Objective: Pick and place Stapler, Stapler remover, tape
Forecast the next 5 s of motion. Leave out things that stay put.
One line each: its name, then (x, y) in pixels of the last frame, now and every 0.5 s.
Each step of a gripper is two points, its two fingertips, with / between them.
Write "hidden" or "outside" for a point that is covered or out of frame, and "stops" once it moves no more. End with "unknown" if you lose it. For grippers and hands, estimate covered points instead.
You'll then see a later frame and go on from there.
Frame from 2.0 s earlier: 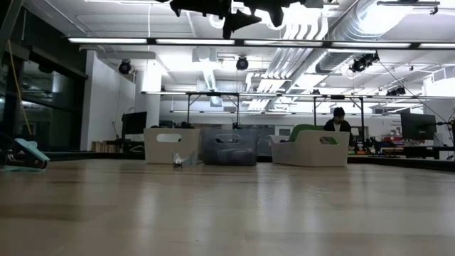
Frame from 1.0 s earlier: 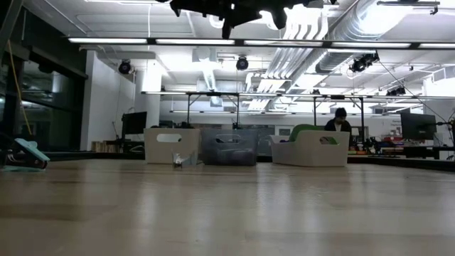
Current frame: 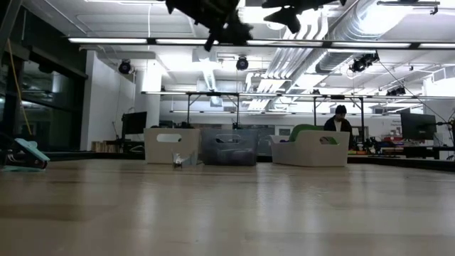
clear tape roll: (243, 33) (203, 83) (177, 122) (173, 140) hidden hidden hidden hidden hidden hidden hidden
robot's left gripper: (249, 44)/(252, 40) (199, 89)/(203, 88) (175, 122)/(181, 121) (170, 145)/(177, 144) (167, 146)/(179, 144) (173, 126)/(184, 125) (172, 117)/(184, 116) (174, 114)/(189, 113) (174, 115)/(193, 114) (180, 115)/(198, 113) (181, 115)/(198, 113)
robot's right gripper: (262, 7)/(262, 18) (276, 23)/(279, 32) (277, 26)/(280, 34) (277, 26)/(281, 35) (278, 28)/(282, 37) (279, 29)/(282, 38) (280, 31)/(283, 39) (289, 30)/(290, 39) (310, 45)/(311, 58) (328, 61)/(326, 79) (338, 57)/(337, 74)

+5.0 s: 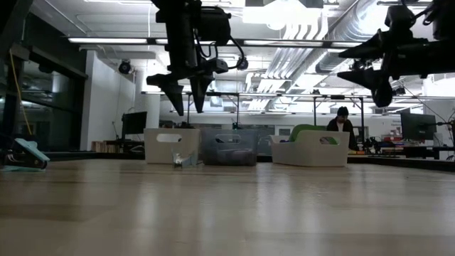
light blue staple remover: (183, 160) (183, 160) (183, 160) (183, 160) (183, 160) (186, 161) (188, 161) (188, 161) (195, 139) (190, 113) (175, 131)
robot's left gripper: (181, 115)/(198, 113) (180, 115)/(199, 113) (176, 124)/(198, 124) (172, 140)/(194, 142) (167, 156)/(190, 159) (174, 157)/(195, 160) (178, 160)/(193, 162) (181, 164)/(188, 165) (189, 138)/(196, 139) (185, 109)/(190, 110) (172, 129)/(176, 130)
robot's right gripper: (338, 57)/(337, 74) (344, 58)/(345, 73) stops

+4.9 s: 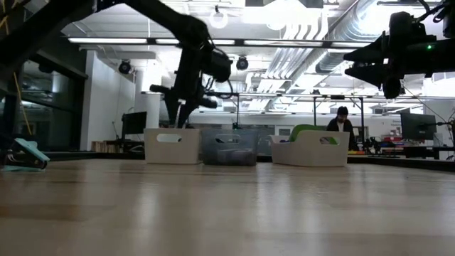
light blue staple remover: (176, 128) (173, 142) hidden hidden hidden hidden hidden hidden hidden hidden hidden
robot's left gripper: (173, 125)/(178, 126) (169, 139)/(174, 141) (169, 140)/(176, 142) (166, 128)/(179, 132) (163, 96)/(175, 98) (163, 83)/(175, 86) (126, 95)/(128, 96) (68, 118)/(56, 114) (45, 142)/(25, 142) (38, 159)/(15, 159) (38, 161)/(17, 163)

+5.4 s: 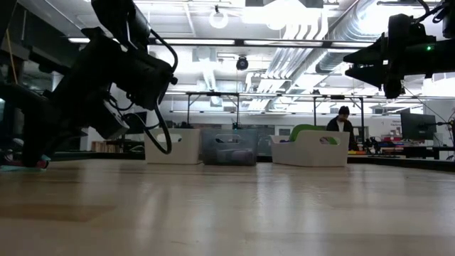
teal and black stapler: (26, 156) (33, 151) (65, 130) (128, 105) (174, 102) (184, 119) (185, 131) hidden hidden hidden hidden
robot's left gripper: (30, 162)/(26, 162) (31, 159)/(27, 159) (66, 138)/(63, 138) (131, 104)/(132, 104) (181, 98)/(183, 98) (187, 121)/(190, 121) (187, 139)/(190, 139) (184, 140)/(192, 138) (188, 120)/(197, 118) (214, 73)/(221, 68) (223, 44)/(227, 34)

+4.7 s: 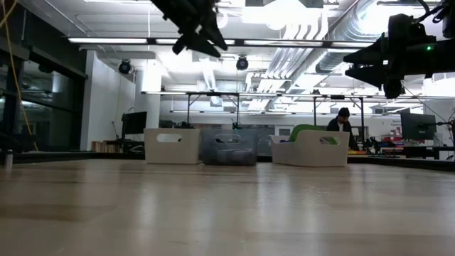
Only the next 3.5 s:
robot's left gripper: (220, 58)/(226, 52) (212, 50)/(214, 39) (178, 51)/(177, 40) (148, 45)/(142, 33) (139, 50)/(133, 38) (125, 81)/(123, 72) stops

